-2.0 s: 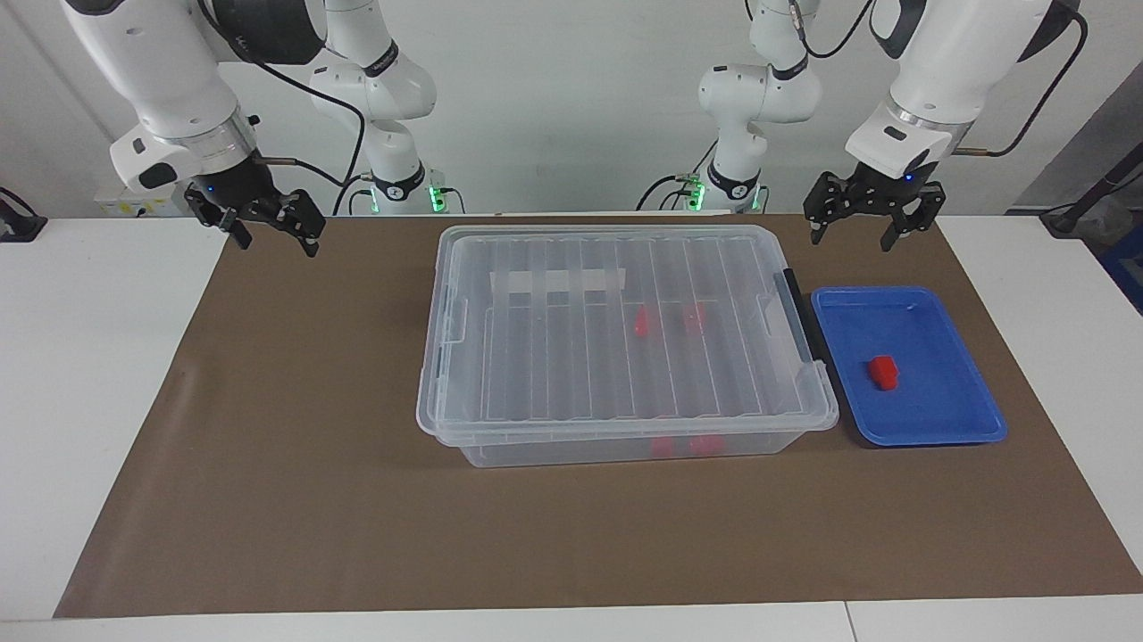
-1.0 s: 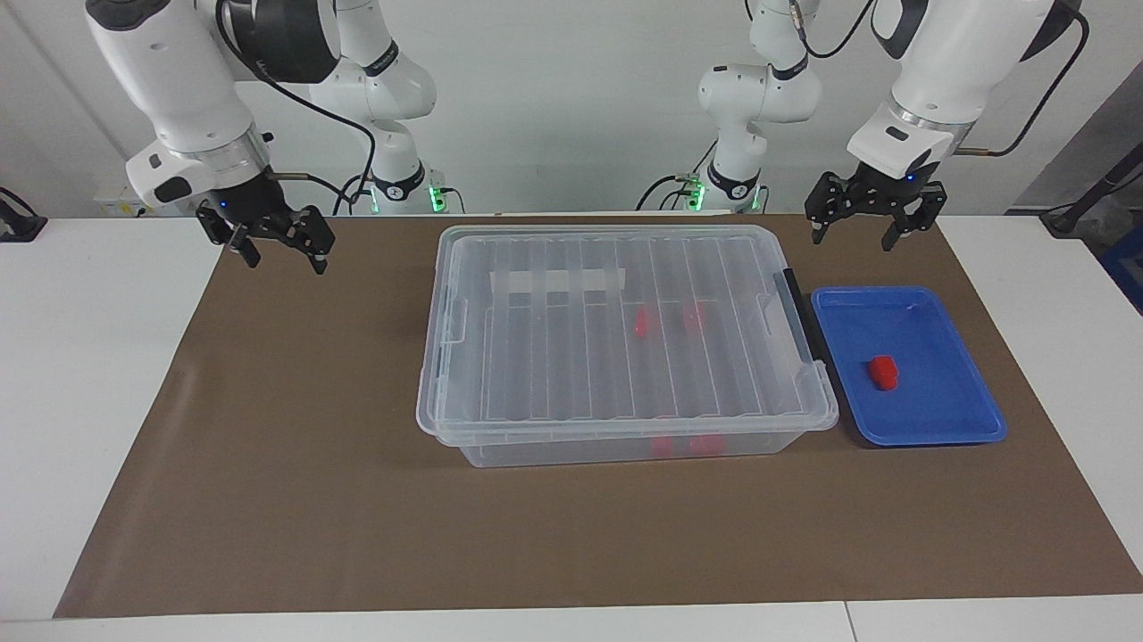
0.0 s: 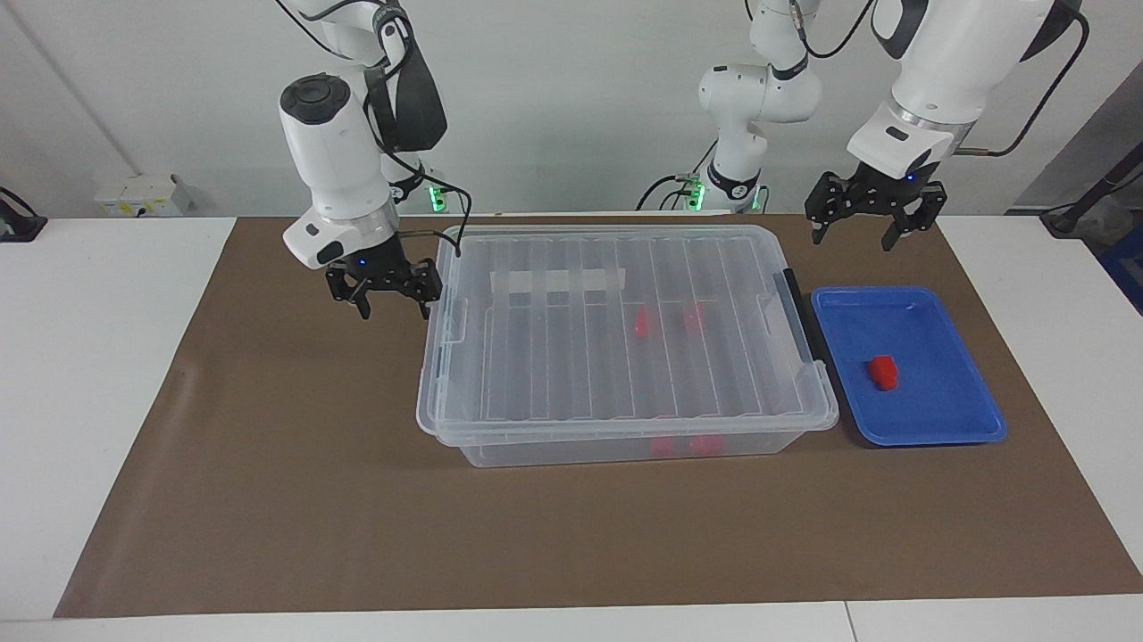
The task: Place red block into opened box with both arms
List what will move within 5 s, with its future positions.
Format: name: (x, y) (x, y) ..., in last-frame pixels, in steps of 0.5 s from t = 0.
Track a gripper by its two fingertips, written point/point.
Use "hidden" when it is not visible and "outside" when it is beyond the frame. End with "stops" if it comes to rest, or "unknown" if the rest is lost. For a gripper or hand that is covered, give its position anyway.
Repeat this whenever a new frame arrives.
clear plastic lid: (620, 330) (620, 330) (617, 330) (593, 330) (547, 332) (497, 332) (476, 332) (465, 332) stops
robot's left gripper: (820, 239)/(885, 245) (820, 239)/(885, 245) (820, 238)/(884, 244) (820, 238)/(884, 243) (821, 238)/(885, 243) (894, 251)/(956, 248) (909, 286)/(967, 282) (895, 342)/(947, 338) (887, 370)/(935, 364) (878, 375)/(923, 368) (873, 376)/(913, 369)
robot's right gripper: (369, 315)/(424, 315) (384, 327)/(439, 326) (386, 327)/(440, 326) (363, 331)/(418, 330) (312, 330)/(367, 331) (267, 327)/(322, 327) (247, 325)/(302, 327) (235, 324)/(290, 326) (230, 323)/(286, 325) (244, 310)/(303, 312) (268, 277)/(328, 280)

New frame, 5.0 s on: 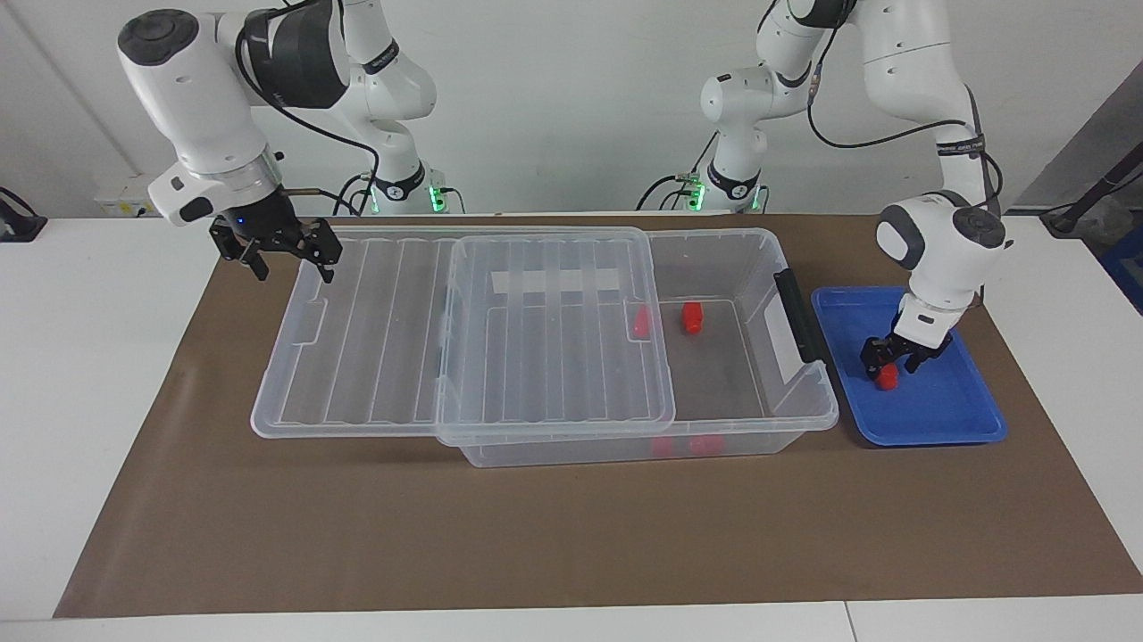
red block: (886, 371) (889, 371) (908, 343) (852, 323) (772, 331) (749, 353) (735, 356) (723, 365) (723, 376) stops
robot's left gripper: (874, 376)/(911, 370) (881, 377)/(898, 375) (903, 351)/(920, 349) (848, 323)/(863, 317) (755, 337)/(770, 330) (736, 359)/(751, 352) (724, 361)/(739, 357) (708, 370)/(725, 368) (712, 385)/(730, 383) stops
robot's right gripper: (266, 276)/(327, 278) (256, 252)/(321, 255) (258, 239)/(322, 244) stops

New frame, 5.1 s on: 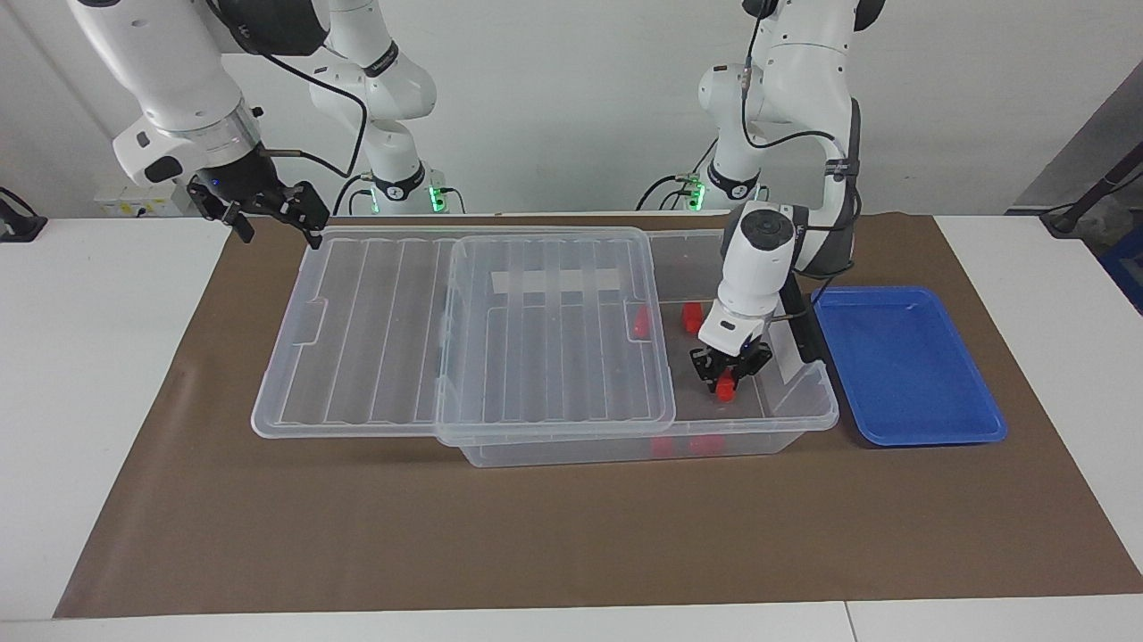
robot's left gripper: (714, 390)/(731, 388) (703, 389)/(747, 384) (703, 386)/(750, 380) (713, 365)/(761, 357) (731, 329)/(782, 320) (801, 285)/(859, 279) (875, 269)/(935, 267) (844, 269)/(904, 271) (811, 261)/(869, 267) (828, 250)/(888, 256) (821, 253)/(879, 252)
robot's right gripper: (251, 237)/(315, 244) (251, 237)/(315, 244) (251, 237)/(315, 244) (249, 237)/(312, 244) (248, 237)/(311, 244) (248, 237)/(311, 244) (244, 240)/(307, 247) (248, 262)/(285, 267) (249, 306)/(250, 306) (251, 328)/(251, 328) (258, 337)/(259, 337)

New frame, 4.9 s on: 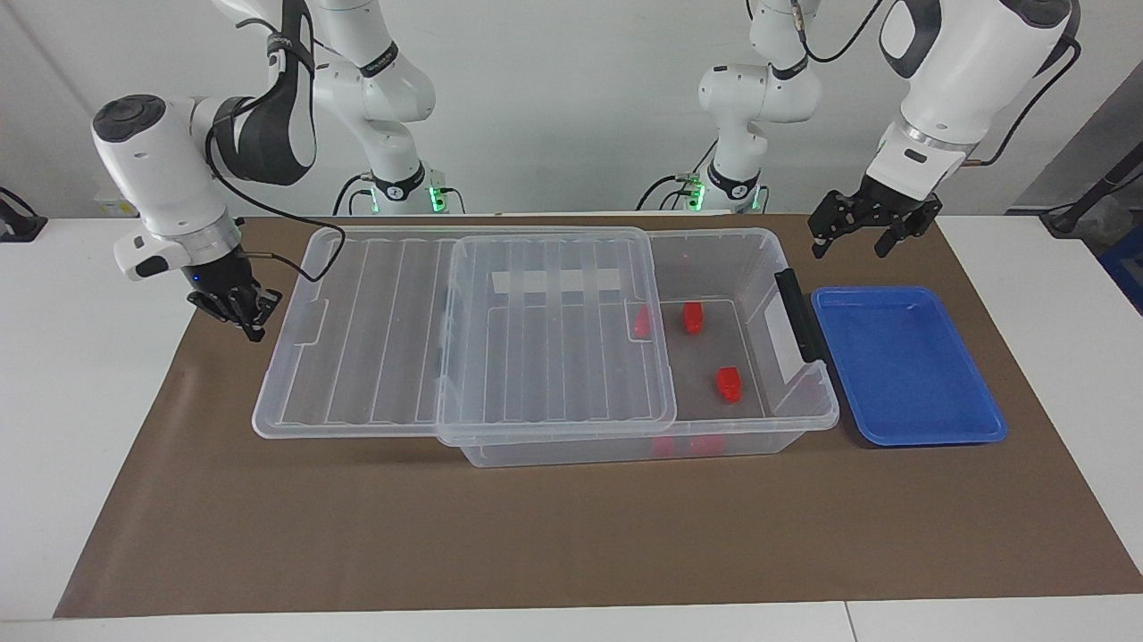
clear plastic lid: (464, 332) (464, 332) (488, 332) (536, 331) (581, 330) (602, 330) (614, 330) stops
robot's right gripper: (257, 337)/(257, 337) (268, 338)/(269, 338) (299, 336)/(299, 336) (348, 331)/(348, 331) (390, 324)/(390, 323) (412, 315)/(412, 315) (422, 312)/(422, 312) (426, 311)/(426, 311) (423, 312)/(423, 311) (338, 311)/(373, 312) (279, 280)/(339, 284)

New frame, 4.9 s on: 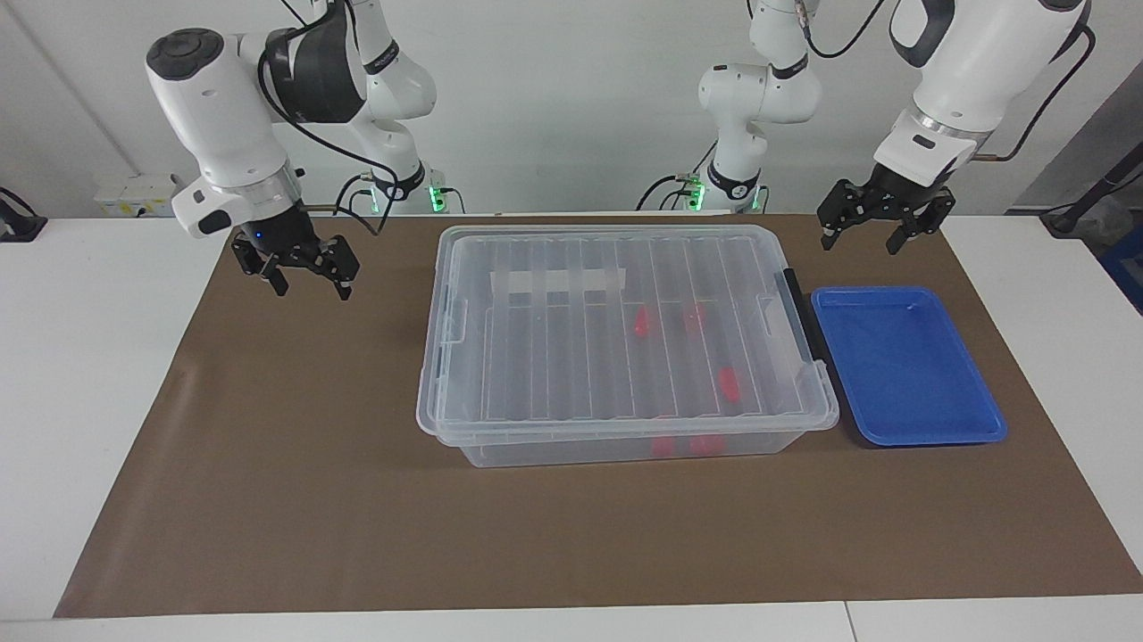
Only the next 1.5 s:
robot's right gripper: (285, 289)/(343, 294) (254, 245)/(318, 250) (244, 229)/(306, 236) (245, 227)/(306, 234)

